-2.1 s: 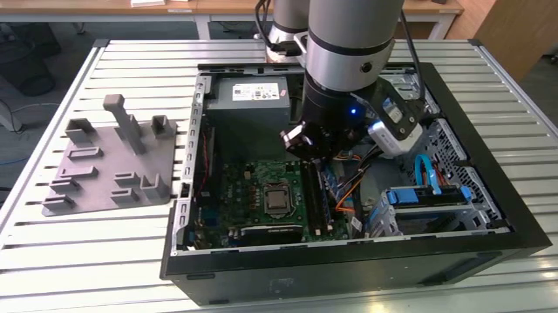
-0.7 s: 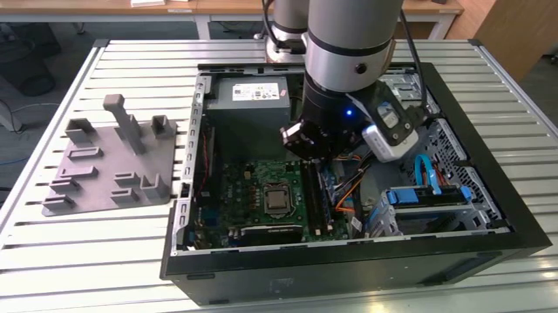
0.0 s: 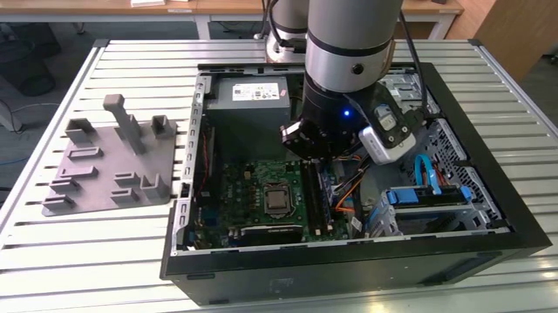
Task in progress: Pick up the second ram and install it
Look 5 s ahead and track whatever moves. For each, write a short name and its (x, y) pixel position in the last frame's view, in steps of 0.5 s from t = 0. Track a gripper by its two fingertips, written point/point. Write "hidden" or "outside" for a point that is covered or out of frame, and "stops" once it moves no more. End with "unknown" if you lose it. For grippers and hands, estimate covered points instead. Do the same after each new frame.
RAM stick: (326, 180) (325, 180) (325, 181) (325, 183) (324, 186) (323, 188) stops
gripper: (324, 169)/(321, 170) (324, 169)/(321, 170) (324, 170)/(321, 170) (323, 173)/(320, 173) (322, 177)/(319, 178) (321, 180)/(318, 180) (320, 183)/(318, 183) (319, 186)/(317, 186) (318, 189)/(316, 189) stops

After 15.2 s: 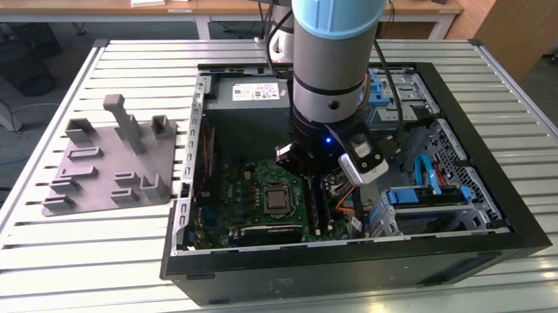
gripper: (315, 186)/(315, 186) (315, 185)/(315, 186) (313, 178)/(313, 178) (311, 171)/(311, 171) (310, 167)/(310, 167) (309, 168)/(309, 168) (309, 168)/(309, 169) (309, 169)/(309, 169) (309, 166)/(309, 166) (310, 171)/(310, 171) (312, 181)/(312, 181)

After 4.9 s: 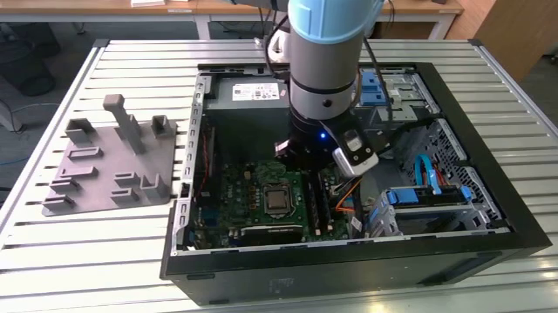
gripper: (312, 179)/(311, 179) (313, 190)/(313, 190) (315, 202)/(315, 202) (316, 211)/(316, 211) (316, 214)/(316, 215) (316, 216)/(316, 216) (317, 212)/(317, 212) (317, 207)/(317, 207) (315, 194)/(315, 194) (313, 185)/(313, 185) (313, 181)/(313, 181)

